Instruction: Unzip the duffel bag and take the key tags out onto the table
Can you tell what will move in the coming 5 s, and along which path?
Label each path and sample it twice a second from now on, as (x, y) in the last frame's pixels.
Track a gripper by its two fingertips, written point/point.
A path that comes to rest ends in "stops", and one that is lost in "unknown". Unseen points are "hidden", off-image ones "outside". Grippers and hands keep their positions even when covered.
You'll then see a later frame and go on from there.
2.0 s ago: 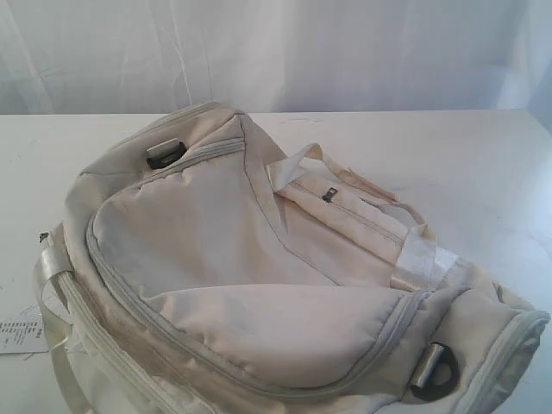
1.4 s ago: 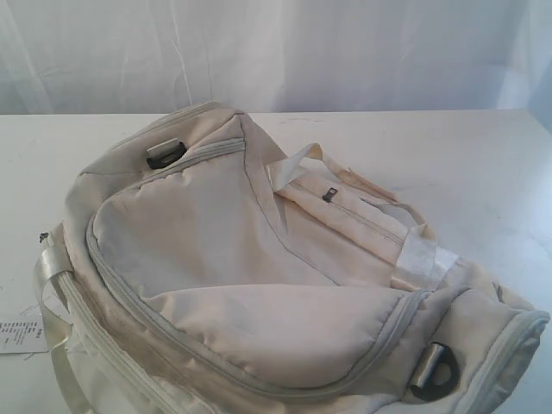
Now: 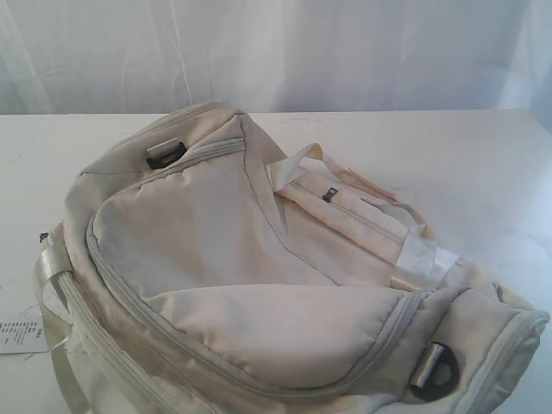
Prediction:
beige duffel bag: (263, 289) (263, 289) (263, 289) (263, 289) (263, 289) (263, 289) (265, 285) (267, 282) (269, 279) (269, 279) (259, 283)
robot's left gripper: outside outside outside outside (25, 309)/(27, 313) (40, 313)/(43, 316) (42, 304)/(45, 307) (47, 299)/(50, 301) (112, 131)/(115, 132) (115, 125)/(154, 122) (137, 180)/(143, 179)
robot's right gripper: outside outside outside (513, 379)/(513, 379) (524, 381)/(525, 380) (491, 389)/outside (462, 358)/(494, 361) (478, 295)/(484, 294) (452, 286)/(499, 282) (445, 290)/(495, 289) (448, 295)/(498, 292)

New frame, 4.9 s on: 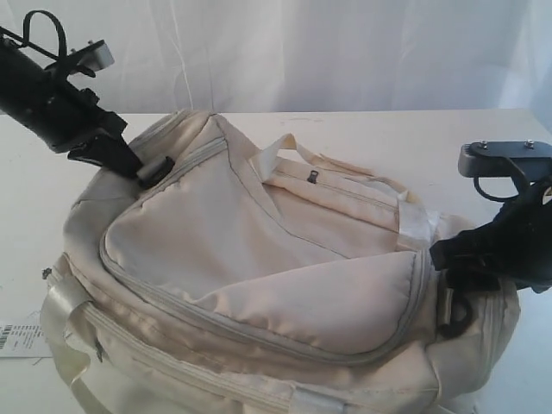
beige duffel bag: (266, 281) (235, 292) (229, 293) (240, 289) (241, 290) (241, 290) (241, 290) (241, 290) (243, 285) (246, 280) (247, 279)
robot's left gripper: (141, 175)/(146, 174) (47, 194)/(54, 193) (20, 229)/(28, 228) (45, 221)/(52, 218) (29, 206)/(72, 192) (43, 176)/(80, 160) (65, 181)/(101, 169) (68, 178)/(103, 166) (70, 177)/(105, 164) (84, 170)/(116, 160) (220, 175)/(247, 201)
robot's right gripper: (446, 292)/(495, 290) (446, 296)/(494, 295) (438, 245)/(452, 245) (430, 199)/(435, 198) (417, 172)/(475, 164) (329, 121)/(375, 114) (288, 150)/(328, 143) (304, 201)/(346, 194) (322, 148)/(323, 148) (329, 103)/(329, 103) (330, 107)/(331, 107)

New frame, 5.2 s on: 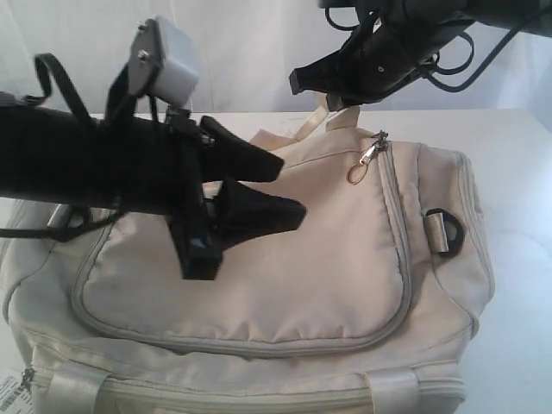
robot's left gripper: (283, 171)/(311, 214) (348, 164)/(384, 196) (351, 165)/(384, 192) (364, 177)/(368, 179) (352, 157)/(355, 159) (388, 141)/(391, 143) (398, 215)/(401, 219) (388, 313)/(391, 317) (392, 305)/(395, 309) (392, 293)/(396, 296) (393, 283)/(396, 287)
robot's right gripper: (331, 108)/(331, 108) (333, 112)/(334, 112) (335, 109)/(336, 109) (336, 110)/(336, 110) (334, 110)/(335, 110) (334, 110)/(335, 110) (334, 110)/(335, 110) (336, 111)/(337, 111) (338, 112)/(339, 111) (328, 116)/(362, 111) (373, 117)/(443, 102)

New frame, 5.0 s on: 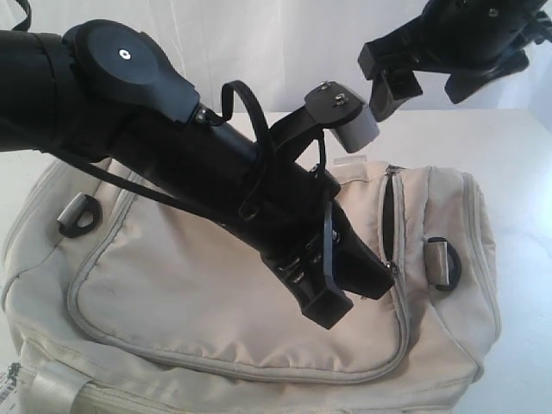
robot's left gripper: (393, 283)/(396, 287) (393, 278)/(396, 282) (393, 276)/(396, 279) (394, 299)/(397, 303) (355, 372)/(357, 376) (337, 392)/(339, 396) (321, 392)/(324, 396) (358, 402)/(360, 407) (374, 380)/(376, 384) (367, 379)/(369, 384) outside
robot's right gripper: (373, 117)/(443, 102) (376, 205)/(445, 192) (379, 235)/(418, 228) (394, 217)/(398, 216) (392, 218)/(397, 217) (413, 219)/(418, 219) (415, 218)/(422, 218) (388, 180)/(450, 177) (352, 268)/(413, 265) (348, 300)/(385, 297) (358, 281)/(362, 281)

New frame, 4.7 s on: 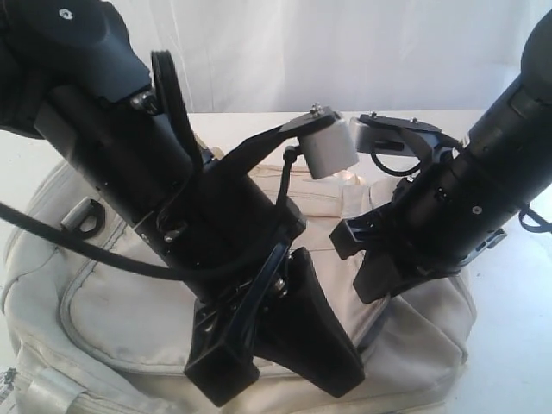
robot's left gripper: (365, 382)/(367, 387) outside outside outside (56, 394)/(58, 399) (15, 322)/(17, 326) outside outside (3, 299)/(6, 303) (20, 303)/(22, 307) outside
robot's right gripper: (356, 294)/(368, 293) (364, 281)/(368, 281) (373, 279)/(377, 279) (379, 273)/(382, 273) (383, 269)/(387, 268) (388, 268)/(391, 267) (389, 267)/(392, 266) (385, 270)/(397, 267) (313, 202)/(351, 176) (178, 331)/(211, 256) (149, 332)/(187, 254)

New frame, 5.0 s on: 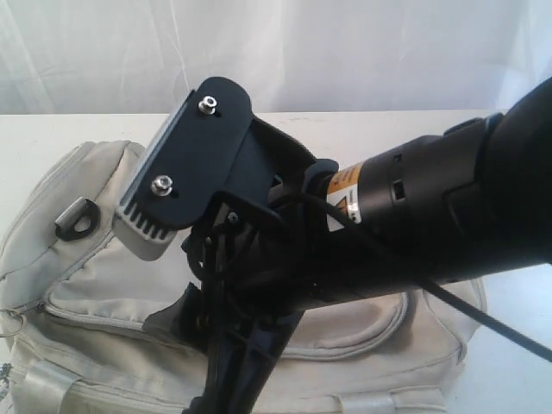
robot's left gripper: outside (24, 300)/(27, 301) outside outside/(41, 301) (19, 319)/(47, 304) (30, 311)/(36, 308) (27, 292)/(32, 289) (11, 246)/(16, 245) outside/(2, 250) (17, 236)/(22, 236) (42, 222)/(46, 222)
robot's right gripper: (149, 332)/(187, 254) (151, 333)/(188, 256) (151, 325)/(189, 250) (158, 331)/(194, 256) (158, 331)/(194, 256) (158, 331)/(194, 256) (158, 332)/(194, 257) (70, 358)/(119, 251) (71, 366)/(97, 310) (84, 344)/(86, 339) (86, 348)/(88, 344)

